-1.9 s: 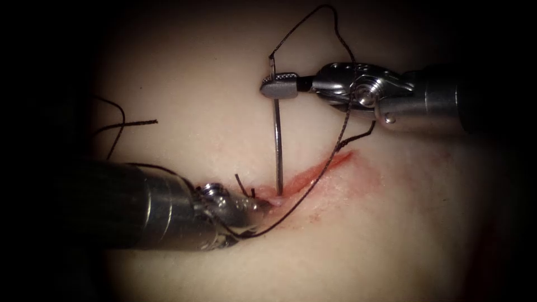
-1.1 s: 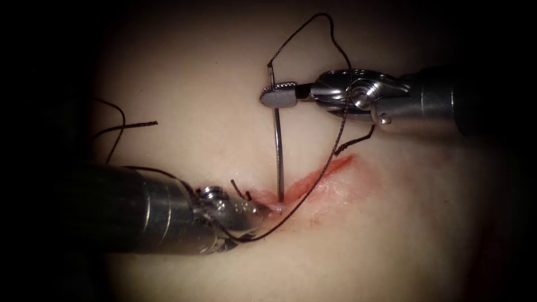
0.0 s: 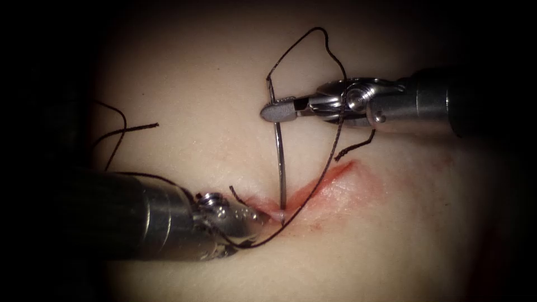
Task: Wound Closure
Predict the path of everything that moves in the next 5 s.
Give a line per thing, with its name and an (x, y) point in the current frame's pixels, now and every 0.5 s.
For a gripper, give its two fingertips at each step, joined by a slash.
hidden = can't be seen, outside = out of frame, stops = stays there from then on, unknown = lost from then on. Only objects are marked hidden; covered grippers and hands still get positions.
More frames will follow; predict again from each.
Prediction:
curved metal suture needle: (279, 150) (277, 214) (279, 206) (288, 188) (290, 186) (288, 190) (279, 192) (322, 176) (253, 117) (223, 97) (114, 73)
black suture thread: (268, 158) (244, 179) (252, 168) (266, 143) (267, 141) (259, 138) (247, 123) (232, 110) (226, 95) (227, 92) (216, 149)
left gripper: (271, 217)/(268, 223) (270, 198)/(267, 205) (268, 185)/(269, 213) (264, 161)/(274, 241) (297, 173)/(273, 243) (315, 200)/(286, 243) (318, 215)/(307, 234) (354, 209)/(349, 227) (280, 95)/(282, 106) (253, 41)/(257, 49) (122, 51)/(124, 59)
right gripper: (260, 115)/(263, 107) (254, 177)/(257, 170) (262, 163)/(266, 149) (287, 135)/(291, 107) (304, 129)/(308, 98) (304, 130)/(309, 99) (303, 131)/(308, 100) (303, 129)/(308, 100) (288, 135)/(291, 122) (206, 196)/(207, 188) (241, 280)/(239, 273)

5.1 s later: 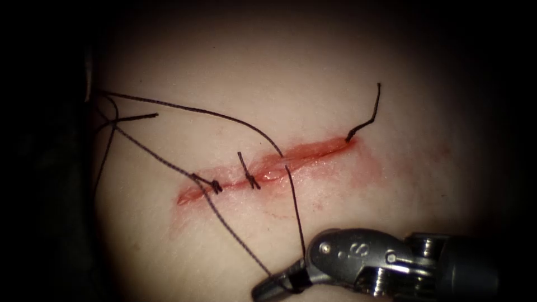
curved metal suture needle: (87, 67) hidden (65, 117) (83, 133) (83, 138) (62, 130) (50, 126) (50, 126) (50, 126) (53, 126) (59, 126)
black suture thread: (214, 164) (240, 188) (234, 199) (226, 210) (241, 208) (266, 199) (286, 194) (297, 195) (308, 196) (316, 196) (318, 194)
left gripper: (89, 55)/(91, 62) outside (98, 87)/(100, 95) (116, 122)/(117, 131) (116, 139)/(117, 148) (96, 128)/(97, 135) (84, 120)/(85, 127) (84, 118)/(85, 125) (83, 116)/(85, 123) (85, 117)/(87, 123) (92, 121)/(93, 128)
right gripper: (254, 298)/(253, 291) (333, 301)/(330, 300) (346, 235)/(350, 224) (308, 202)/(331, 180) (330, 204)/(354, 185) (400, 196)/(410, 185) (441, 190)/(444, 185) outside outside outside outside

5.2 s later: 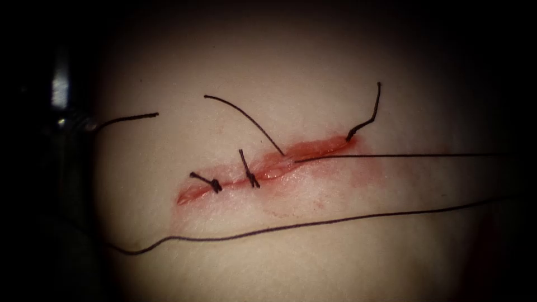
curved metal suture needle: (62, 126) (130, 151) (197, 177) (253, 201) (286, 221) (292, 226) (301, 230) (325, 225) (339, 197) (338, 134) (337, 83)
black suture thread: (319, 193) (338, 170) (356, 148) (369, 128) (374, 115) (376, 118) (379, 119) (386, 115) (392, 119) (398, 132) (402, 142)
left gripper: (94, 122)/(96, 129) (167, 166)/(164, 178) (240, 210)/(232, 227) (297, 251)/(287, 267) (323, 283)/(314, 291) (327, 288)/(318, 296) (328, 273)/(319, 294) (317, 176)/(308, 265) (310, 126)/(302, 234) (308, 147)/(304, 199) (301, 163)/(301, 172)
right gripper: outside outside outside (426, 154)/(433, 142) (323, 210)/(332, 190) (302, 209)/(311, 184) (288, 205)/(296, 177) (303, 185)/(307, 166) (321, 147)/(323, 132) (344, 80)/(348, 64) (364, 25)/(369, 8)

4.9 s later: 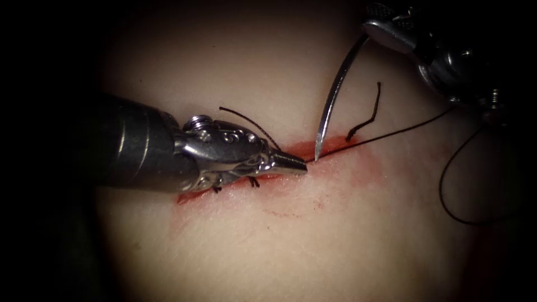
curved metal suture needle: (337, 84) (335, 84) (328, 89) (318, 88) (308, 87) (299, 94) (290, 112) (282, 120) (280, 104) (282, 128) (288, 124)
black suture thread: (403, 143) (399, 140) (394, 139) (391, 132) (388, 126) (385, 120) (383, 116) (382, 112) (381, 109) (381, 112) (383, 108)
left gripper: (306, 164)/(306, 172) (289, 167)/(288, 175) (284, 177)/(283, 184) (281, 179)/(278, 185) stops
right gripper: (363, 26)/(368, 9) (362, 24)/(366, 7) (354, 27)/(358, 8) (336, 38)/(339, 18) (318, 50)/(320, 28) (302, 65)/(302, 43) (289, 84)/(289, 63) (279, 93)/(278, 73) (278, 75)/(277, 55) (278, 101)/(276, 82) (281, 88)/(280, 69)

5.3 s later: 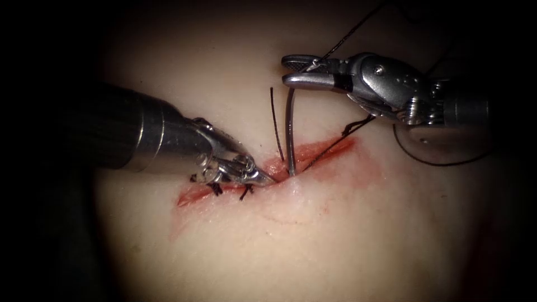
curved metal suture needle: (291, 122) (291, 116) (293, 110) (293, 108) (293, 106) (296, 103) (296, 100) (297, 98) (296, 98) (294, 102) (295, 104)
right gripper: (283, 80)/(282, 61) (283, 69)/(283, 52) (283, 60)/(284, 46) (283, 60)/(283, 47) (283, 57)/(283, 44) (287, 51)/(288, 39) (289, 45)/(290, 33) (290, 39)/(293, 27) (289, 41)/(291, 30) (285, 50)/(287, 39) (284, 52)/(286, 41)

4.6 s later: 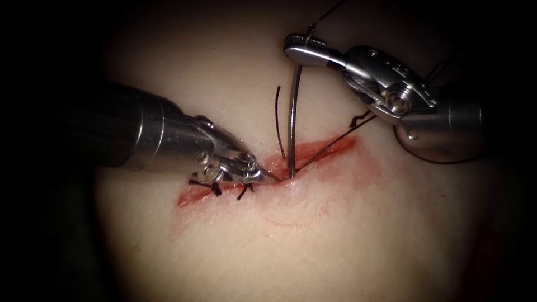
curved metal suture needle: (294, 102) (295, 105) (295, 110) (294, 103) (292, 88) (293, 94) (294, 100) (294, 105) (290, 113) (289, 118) (289, 124)
left gripper: (279, 180)/(277, 184) (283, 182)/(280, 186) (287, 186)/(284, 190) (285, 186)/(281, 189) (279, 182)/(276, 186) (279, 182)/(276, 186) (279, 182)/(276, 186) (279, 182)/(276, 186) (282, 184)/(279, 188) (287, 189)/(284, 193) (292, 194)/(288, 198)
right gripper: (284, 51)/(286, 40) (284, 52)/(286, 41) (282, 58)/(283, 47) (282, 50)/(284, 38) (285, 31)/(289, 18) (286, 38)/(289, 24) (286, 45)/(288, 31) (284, 51)/(287, 37) (277, 63)/(279, 48) (273, 69)/(274, 55) (273, 75)/(274, 62)

